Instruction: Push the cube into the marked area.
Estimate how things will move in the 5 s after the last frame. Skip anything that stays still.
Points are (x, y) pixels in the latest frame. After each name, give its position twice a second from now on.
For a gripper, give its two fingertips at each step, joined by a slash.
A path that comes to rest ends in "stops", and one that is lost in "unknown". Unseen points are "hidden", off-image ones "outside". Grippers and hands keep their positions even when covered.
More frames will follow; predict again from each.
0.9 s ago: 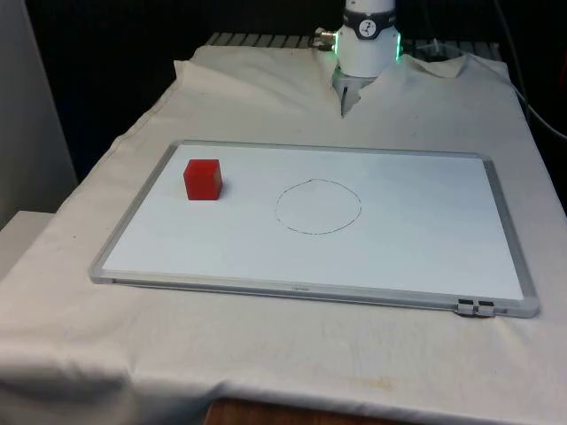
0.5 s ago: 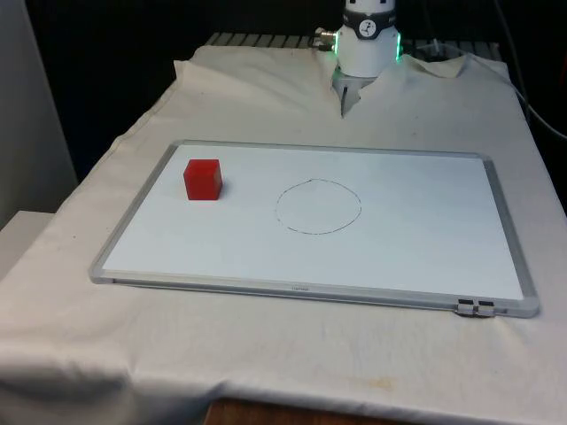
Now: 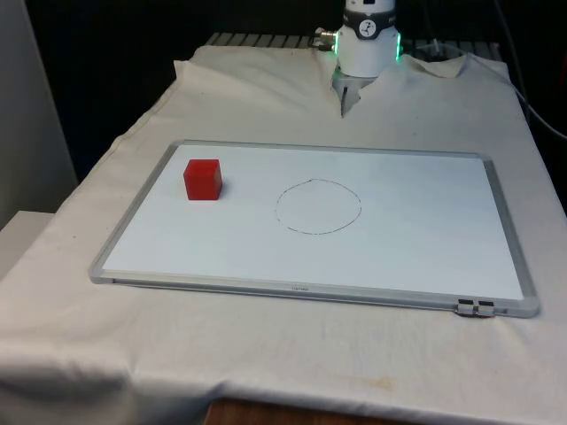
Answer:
red cube: (203, 180) (203, 180) (203, 180) (203, 180) (203, 180) (203, 180) (203, 180) (203, 180) (204, 180) (215, 182) (237, 186)
black gripper: outside (332, 27)/(338, 27) (285, 63)/(291, 63) (249, 90)/(255, 90) (213, 118)/(219, 118) (185, 139)/(191, 139) (157, 160)/(163, 160) (162, 169)/(168, 169) (175, 174)/(181, 173) (193, 178)/(198, 177) (215, 181)/(220, 180)

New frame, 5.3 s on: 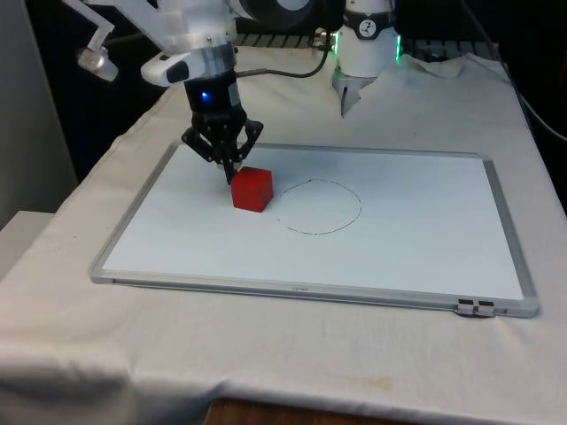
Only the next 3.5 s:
red cube: (252, 189) (273, 196) (292, 197) (311, 198) (326, 199) stops
black gripper: (230, 184)/(236, 183) (245, 203)/(251, 202) (263, 204)/(268, 203) (280, 206)/(286, 205) (295, 202)/(301, 201) (297, 175)/(303, 174) (300, 148)/(305, 147) (301, 132)/(307, 131)

